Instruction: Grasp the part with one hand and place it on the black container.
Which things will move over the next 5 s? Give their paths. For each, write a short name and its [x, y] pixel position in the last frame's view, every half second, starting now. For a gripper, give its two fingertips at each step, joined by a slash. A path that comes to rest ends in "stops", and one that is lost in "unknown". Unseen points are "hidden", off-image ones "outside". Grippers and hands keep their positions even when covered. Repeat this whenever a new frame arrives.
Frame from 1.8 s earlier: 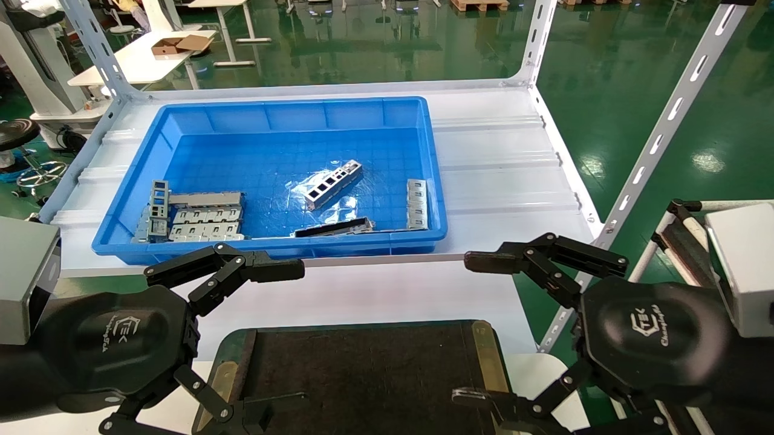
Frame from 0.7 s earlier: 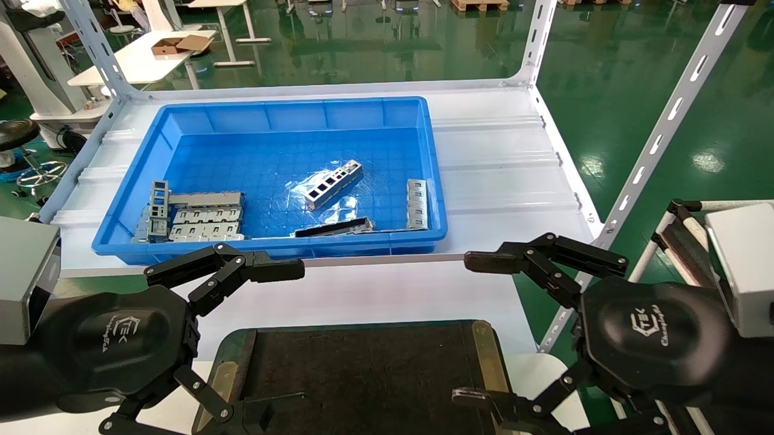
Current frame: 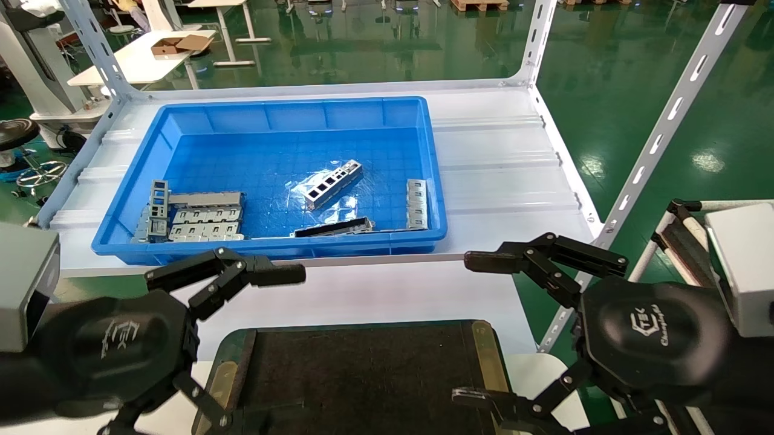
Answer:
perforated metal bracket: [334, 185] [334, 185] [334, 185] [334, 185] [334, 185] [334, 185] [334, 185] [334, 185] [332, 183] [330, 177] [339, 152]
robot's left gripper: [300, 367]/[296, 271] [308, 337]/[298, 252] [323, 273]/[303, 209] [338, 212]/[310, 167] [340, 183]/[310, 149] [339, 180]/[307, 150] [341, 186]/[309, 159] [336, 188]/[309, 166] [328, 189]/[313, 178] [325, 183]/[318, 177] [330, 156]/[324, 151]
robot's right gripper: [499, 380]/[501, 279] [499, 380]/[501, 279] [499, 380]/[501, 279] [499, 380]/[501, 279] [499, 380]/[501, 279] [499, 380]/[501, 279] [498, 379]/[500, 279] [492, 369]/[494, 285] [482, 345]/[484, 301] [479, 328]/[480, 316] [479, 325]/[479, 320]

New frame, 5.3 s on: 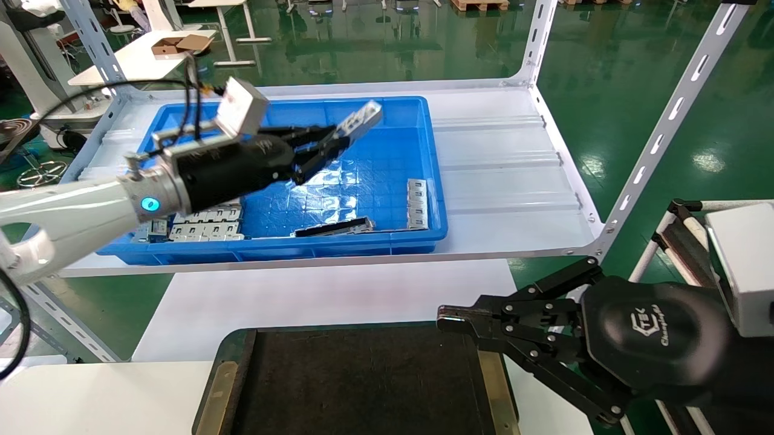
perforated metal bracket: [348, 130] [378, 175] [392, 228] [383, 293] [375, 359] [370, 356] [366, 353] [364, 357] [364, 365] stops
robot's left gripper: [340, 140]/[333, 133] [361, 169]/[356, 160] [378, 264]/[373, 253] [375, 347]/[370, 338] [370, 365]/[362, 359] [364, 358]/[356, 355] [364, 354]/[356, 353] [368, 359]/[360, 359] [364, 368]/[357, 368] [362, 373]/[355, 373] [360, 375]/[353, 375]

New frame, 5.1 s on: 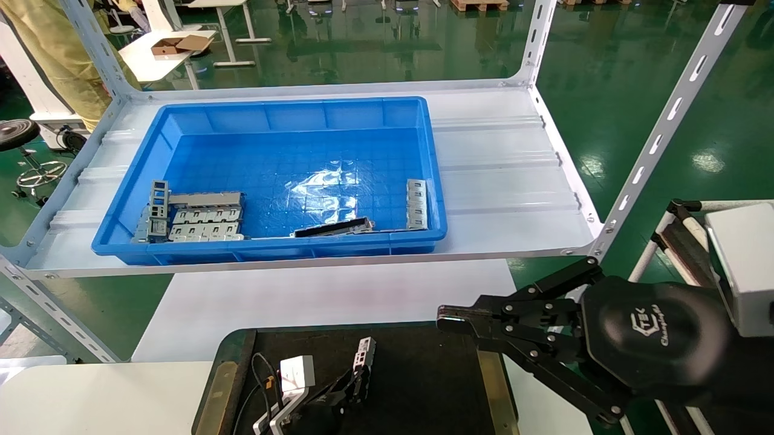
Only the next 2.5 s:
robot's left gripper: [360, 375]/[353, 376] [362, 376]/[352, 377] [367, 368]/[347, 369] [345, 372]/[309, 366] [303, 382]/[264, 366] [286, 370]/[248, 349]
robot's right gripper: [479, 325]/[479, 320] [479, 330]/[480, 315] [483, 350]/[485, 298] [493, 371]/[496, 283] [499, 380]/[501, 279] [499, 380]/[501, 279]

